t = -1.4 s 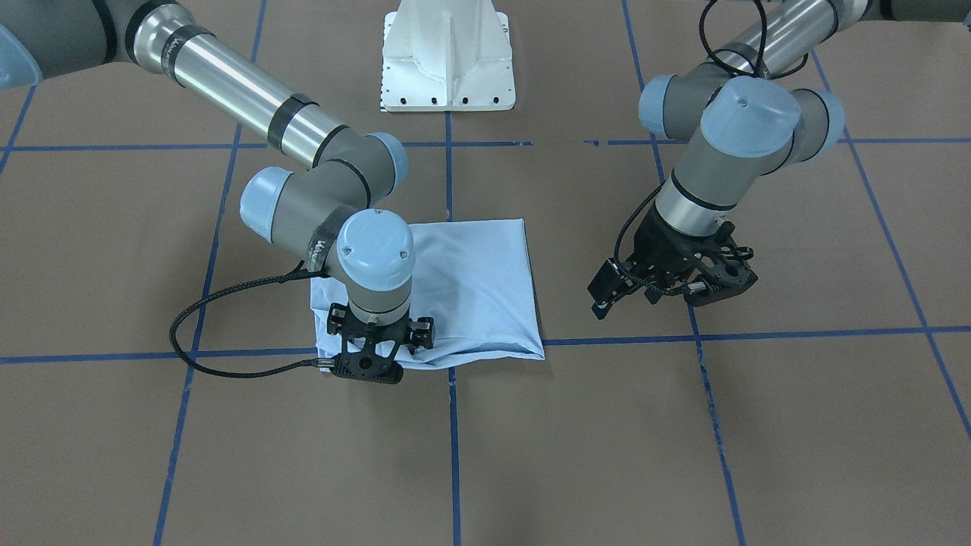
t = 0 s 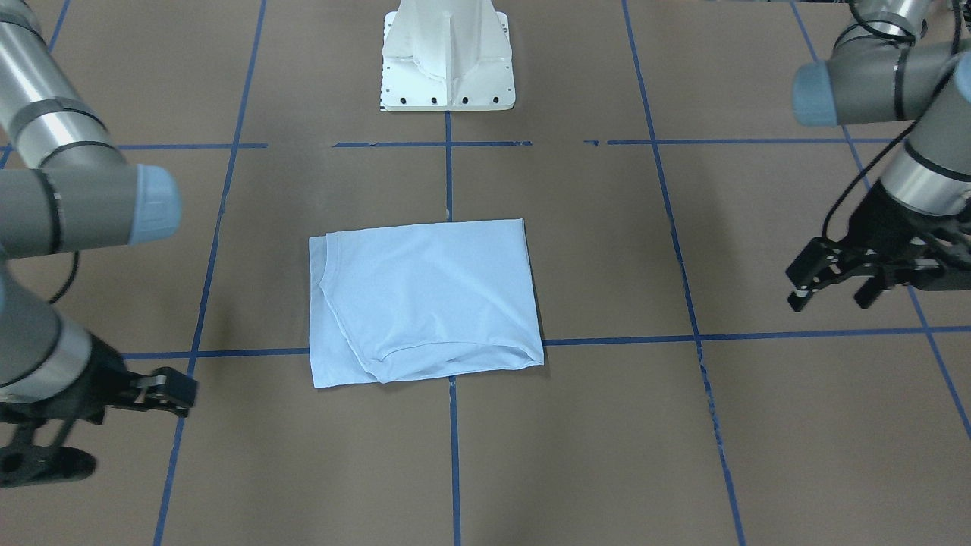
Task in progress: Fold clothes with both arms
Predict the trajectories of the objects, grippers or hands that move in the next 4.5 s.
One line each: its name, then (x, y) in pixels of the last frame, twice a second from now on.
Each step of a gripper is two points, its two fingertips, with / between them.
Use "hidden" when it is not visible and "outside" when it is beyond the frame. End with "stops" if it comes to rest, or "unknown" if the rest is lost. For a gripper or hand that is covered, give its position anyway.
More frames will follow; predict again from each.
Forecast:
robot's left gripper: (854, 305)/(792, 306) outside/(969, 277) outside outside outside outside stops
robot's right gripper: (189, 410)/(111, 417) outside outside outside outside outside stops

